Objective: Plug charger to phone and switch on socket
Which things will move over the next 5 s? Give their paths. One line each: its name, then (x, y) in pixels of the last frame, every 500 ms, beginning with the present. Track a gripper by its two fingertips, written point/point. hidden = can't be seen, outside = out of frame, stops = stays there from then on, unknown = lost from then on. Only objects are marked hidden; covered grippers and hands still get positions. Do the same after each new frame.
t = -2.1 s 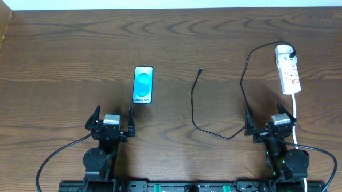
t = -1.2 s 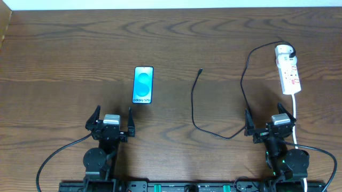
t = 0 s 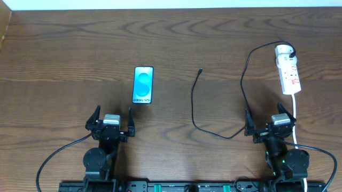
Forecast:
robot's left gripper: (101, 107)/(130, 109) (99, 104)/(128, 106) (101, 81)/(131, 86) (109, 65)/(137, 69) (130, 72)/(153, 76) (128, 78)/(151, 78) (130, 82)/(152, 81) (132, 82)/(154, 82) (132, 85)/(154, 84) (133, 84)/(154, 83) (134, 82)/(154, 82)

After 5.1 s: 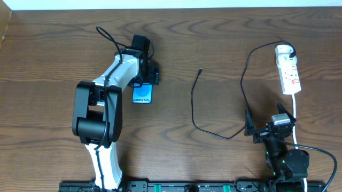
blue-screen Galaxy phone: (143, 85) (143, 85) (144, 85) (144, 87) (143, 88) (143, 89) (143, 90) (143, 91) (144, 93) (151, 92) (157, 87)
robot's left gripper: (134, 82)/(154, 82) (134, 83)/(153, 83) (135, 83)/(153, 83) (134, 86)/(152, 85) (132, 87)/(154, 85) (133, 89)/(154, 86) (135, 89)/(152, 87) (133, 91)/(150, 89) (136, 92)/(154, 89) (146, 93)/(162, 86) (157, 86)/(167, 71)

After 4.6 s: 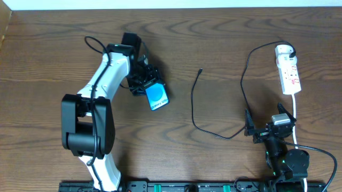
blue-screen Galaxy phone: (153, 92) (157, 86) (162, 80) (166, 75) (167, 74) (162, 77) (157, 82) (161, 83) (164, 83) (167, 84) (174, 87)
robot's left gripper: (148, 92)/(163, 83) (158, 85)/(167, 70) (162, 84)/(168, 66) (164, 84)/(168, 64) (166, 83)/(169, 63) (163, 85)/(166, 65) (151, 91)/(159, 74) (155, 91)/(163, 74) (159, 91)/(165, 73) (164, 92)/(170, 74) (171, 95)/(179, 78)
robot's right gripper: (247, 110)/(276, 104) (247, 110)/(276, 104) (247, 110)/(276, 104) (247, 110)/(276, 104) (247, 110)/(276, 104) (246, 110)/(275, 105) (239, 109)/(263, 105) (231, 83)/(249, 80) (204, 75)/(215, 77) (186, 79)/(197, 82) (180, 85)/(189, 87)

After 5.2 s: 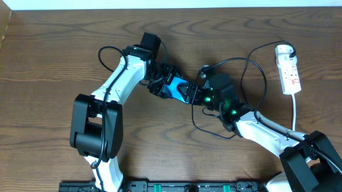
blue-screen Galaxy phone: (177, 89) (178, 90) (179, 91) (181, 87) (191, 60) (193, 55) (192, 56) (192, 53) (190, 50) (184, 48) (172, 45)
robot's left gripper: (172, 96)/(180, 79) (174, 96)/(182, 80) (175, 96)/(183, 80) (175, 95)/(185, 76) (178, 70)/(187, 52) (183, 52)/(189, 36) (185, 51)/(190, 38) (192, 49)/(193, 44) (192, 46)/(192, 45) (180, 41)/(180, 41) (159, 37)/(159, 36)
robot's right gripper: (178, 87)/(186, 88) (180, 88)/(185, 89) (182, 88)/(182, 88) (184, 84)/(184, 84) (196, 59)/(196, 59) (199, 55)/(199, 55) (195, 53)/(195, 53) (195, 53)/(195, 53) (196, 51)/(195, 52) (198, 45)/(195, 56) (199, 59)/(208, 73)

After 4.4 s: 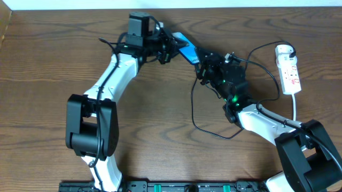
blue-screen Galaxy phone: (186, 49) (174, 46) (162, 43) (158, 42) (158, 42) (158, 42) (156, 40) (156, 39) (156, 36) (155, 28) (154, 23)
black charging cable: (243, 91) (243, 91) (243, 91) (243, 91) (243, 91) (242, 90) (241, 90) (241, 91) (236, 92) (231, 88) (229, 86)
robot's left gripper: (184, 43)/(185, 42) (162, 37)/(162, 37) (157, 37)/(157, 36) (157, 37)/(157, 36) (157, 37)/(157, 36) (158, 37)/(158, 37) (158, 33)/(158, 32) (159, 34)/(159, 33) (158, 30)/(158, 29) (156, 16)/(156, 15) (156, 15)/(156, 14)
robot's right gripper: (197, 47)/(194, 56) (200, 49)/(207, 63) (200, 79)/(208, 88) (192, 70)/(199, 77) (187, 71)/(194, 77) (188, 70)/(188, 70) (181, 70)/(181, 70) (182, 76)/(182, 76) (171, 79)/(171, 79) (168, 67)/(168, 67) (168, 62)/(168, 62)

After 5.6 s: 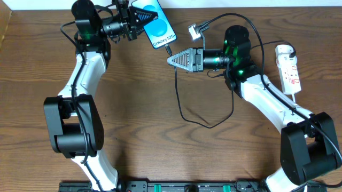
blue-screen Galaxy phone: (154, 22) (155, 22) (156, 22) (158, 23) (161, 23) (162, 23) (162, 25) (161, 33) (161, 50) (162, 66) (171, 82)
black charging cable: (228, 86) (229, 86) (229, 86) (229, 86) (229, 87) (229, 87) (229, 87) (227, 89) (229, 94) (235, 99) (238, 106)
robot's left gripper: (157, 15)/(156, 14) (158, 15)/(158, 14) (158, 14)/(158, 14) (161, 15)/(160, 14) (164, 17)/(164, 16) (166, 17)/(165, 16) (169, 21)/(169, 20) (163, 24)/(163, 23) (165, 47)/(165, 47) (162, 64)/(162, 63) (171, 85)/(172, 85)
robot's right gripper: (168, 61)/(168, 61) (169, 59)/(169, 59) (170, 57)/(170, 57) (170, 58)/(170, 58) (170, 60)/(170, 60) (172, 59)/(172, 59) (173, 56)/(173, 56) (181, 52)/(182, 53) (193, 55)/(198, 61) (198, 67)/(209, 73) (202, 75)/(215, 79)

